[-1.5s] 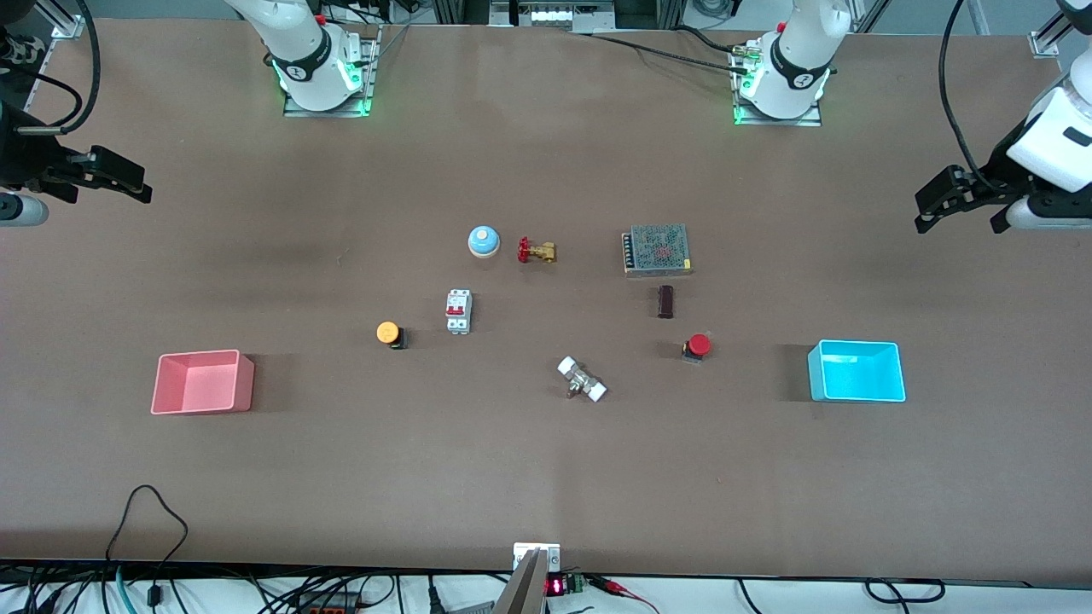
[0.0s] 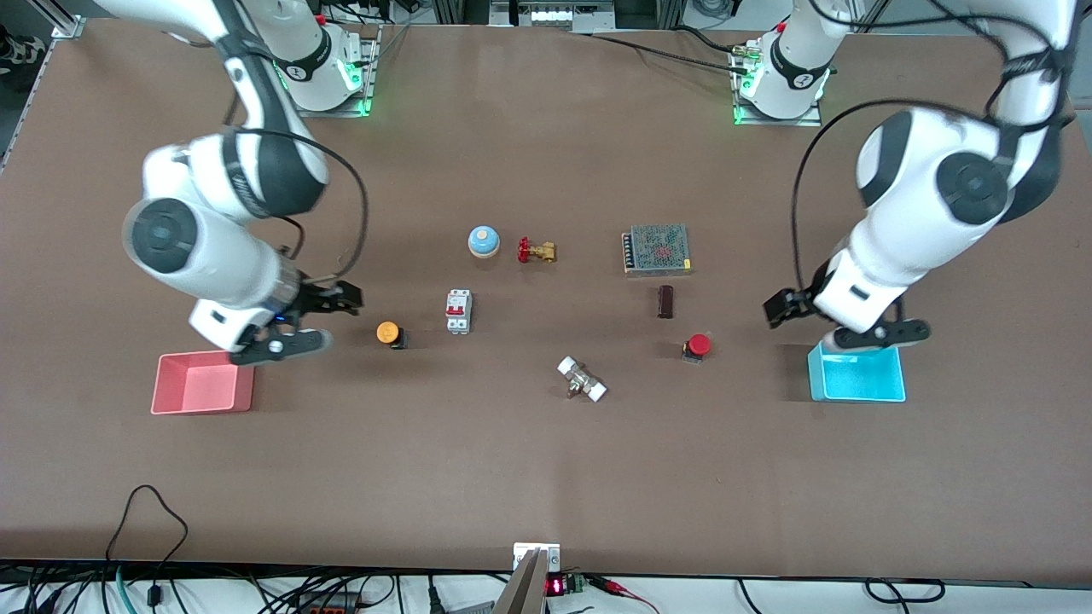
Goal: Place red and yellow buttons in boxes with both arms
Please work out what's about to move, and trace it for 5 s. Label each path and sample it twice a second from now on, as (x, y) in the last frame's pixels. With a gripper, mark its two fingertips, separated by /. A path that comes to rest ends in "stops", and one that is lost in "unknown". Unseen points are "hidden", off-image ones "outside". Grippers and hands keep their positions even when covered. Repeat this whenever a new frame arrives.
yellow push button: (391, 334) (391, 334) (391, 334) (391, 334) (391, 334) (344, 342) (268, 355) (208, 369) (196, 379) (205, 379) (205, 380)
red push button: (696, 346) (696, 346) hidden hidden (696, 346) (741, 355) (815, 370) (862, 373) (867, 367) (858, 364) (857, 365)
robot's left gripper: (770, 324)/(824, 317) (705, 352)/(752, 344) (681, 353)/(726, 344) (681, 351)/(712, 345) (688, 351)/(708, 347) (734, 365)/(755, 361) (808, 379)/(829, 375) (860, 382)/(882, 380) (855, 370)/(876, 369) (847, 371)/(880, 369) (869, 375)/(921, 371)
robot's right gripper: (301, 322)/(354, 312) (347, 337)/(396, 327) (356, 339)/(402, 331) (364, 336)/(410, 329) (377, 336)/(400, 333) (373, 345)/(392, 343) (266, 355)/(287, 353) (181, 373)/(201, 372) (185, 382)/(205, 380) (193, 379)/(212, 377) (177, 387)/(221, 384)

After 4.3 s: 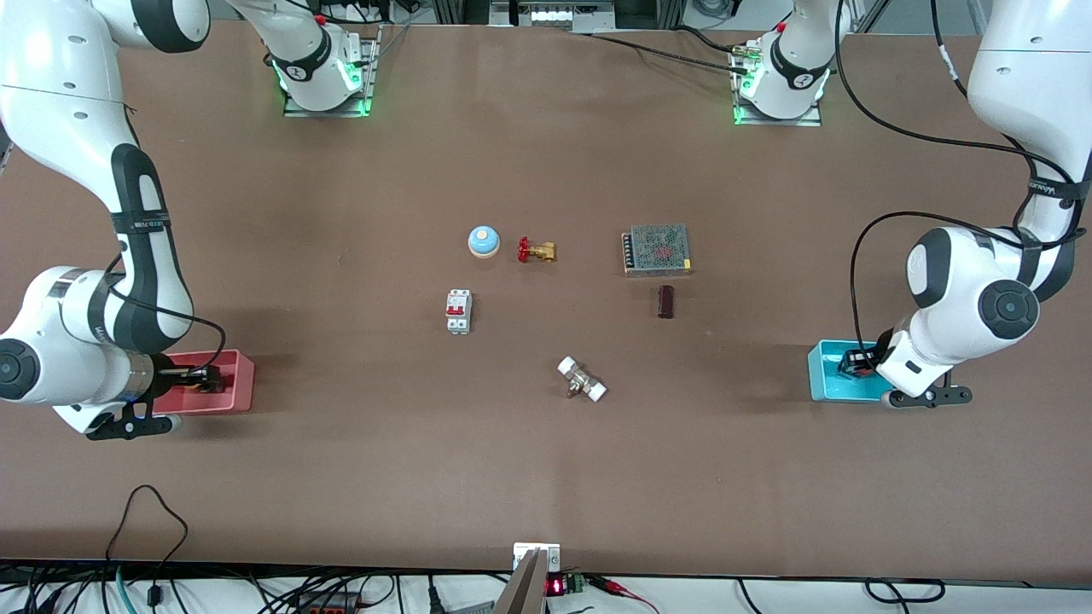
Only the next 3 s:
robot's left gripper: (849, 368)/(871, 367) (856, 379)/(906, 375) (889, 352)/(947, 348) (914, 313)/(976, 306) (926, 281)/(991, 273) (932, 261)/(999, 255) (942, 250)/(1009, 245)
robot's right gripper: (191, 380)/(210, 378) (186, 385)/(220, 382) (153, 383)/(204, 379) (118, 343)/(174, 336) (85, 264)/(152, 261) (81, 237)/(150, 235) (82, 217)/(150, 214)

